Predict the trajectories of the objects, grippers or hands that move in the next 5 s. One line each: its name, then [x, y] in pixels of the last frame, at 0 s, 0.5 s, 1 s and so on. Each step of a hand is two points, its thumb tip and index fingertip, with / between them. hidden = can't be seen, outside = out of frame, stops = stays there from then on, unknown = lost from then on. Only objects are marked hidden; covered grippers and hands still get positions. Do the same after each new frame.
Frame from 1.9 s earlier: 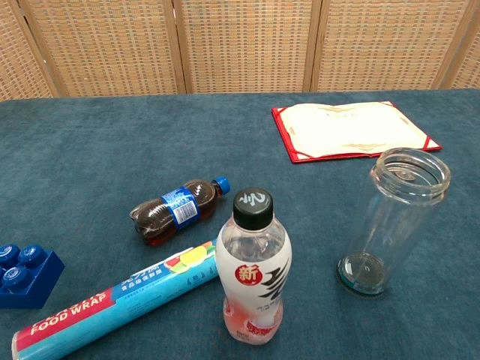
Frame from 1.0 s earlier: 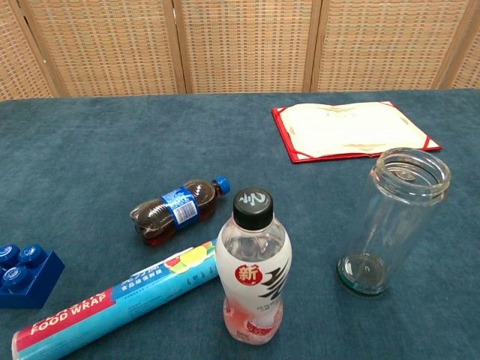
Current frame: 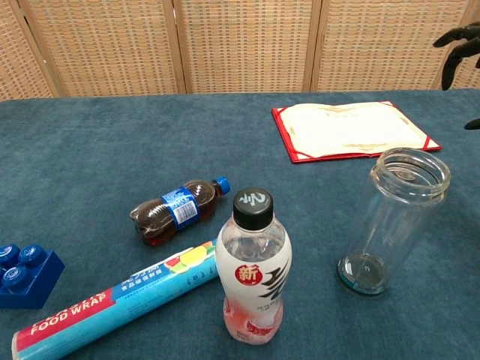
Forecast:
right five-fingered robot hand: [466, 127]/[445, 88] [426, 140]/[414, 117] [409, 154]/[396, 138] [409, 163]/[395, 150] [412, 165]/[399, 154] [412, 166]/[402, 156] [410, 167]/[403, 160] [407, 167]/[403, 163] stops

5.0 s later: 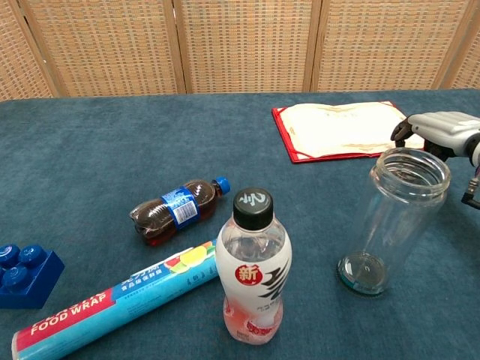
round metal tea strainer: [405, 175] [403, 151] [423, 115] [460, 89] [459, 87] [455, 101] [447, 124] [433, 141] [421, 151] [411, 160] [409, 179]
right five-fingered robot hand: [405, 164]/[403, 160] [407, 145]/[405, 140] [425, 106]/[427, 101] [463, 76]/[468, 69] [464, 72]/[471, 64] [461, 85]/[467, 77] [452, 109]/[459, 100] [437, 127]/[444, 119] [425, 137]/[431, 128] [415, 146]/[420, 137] [414, 158]/[416, 141]

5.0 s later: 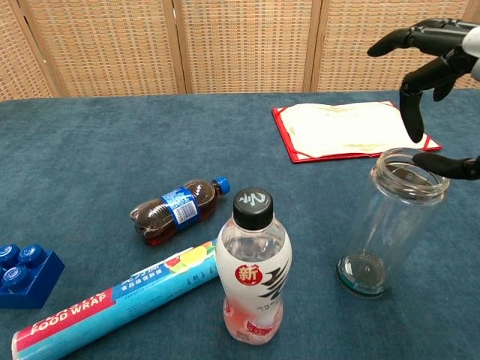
right five-fingered robot hand: [414, 158]/[416, 141] [424, 159]/[410, 119] [435, 152]/[404, 110] [443, 107]/[399, 127] [453, 117]/[403, 143] [459, 127]/[410, 153] [454, 142]/[406, 165] [447, 155]/[401, 176] [444, 155]/[398, 176] [462, 119]/[422, 120] [478, 86]/[447, 66]

